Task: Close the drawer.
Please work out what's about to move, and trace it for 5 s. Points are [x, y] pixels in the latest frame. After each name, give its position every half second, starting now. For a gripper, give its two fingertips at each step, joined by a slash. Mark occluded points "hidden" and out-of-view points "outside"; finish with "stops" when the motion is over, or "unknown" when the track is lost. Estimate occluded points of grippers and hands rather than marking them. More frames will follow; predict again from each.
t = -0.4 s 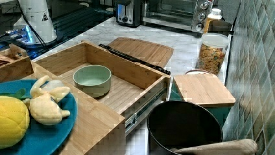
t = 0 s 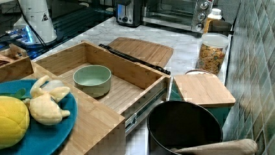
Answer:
wooden drawer with black handle: [104, 80] [104, 80] [104, 80] [104, 80] [104, 80] [103, 81] [102, 81] [94, 86] [80, 94] [65, 102] [59, 106]
black robot gripper: outside outside outside [155, 47]/[159, 48] [157, 58]/[161, 59] [149, 60]/[152, 61] [140, 62]/[144, 63] [129, 67]/[133, 69] [116, 76]/[120, 77] [100, 84]/[105, 86] [92, 87]/[97, 89]

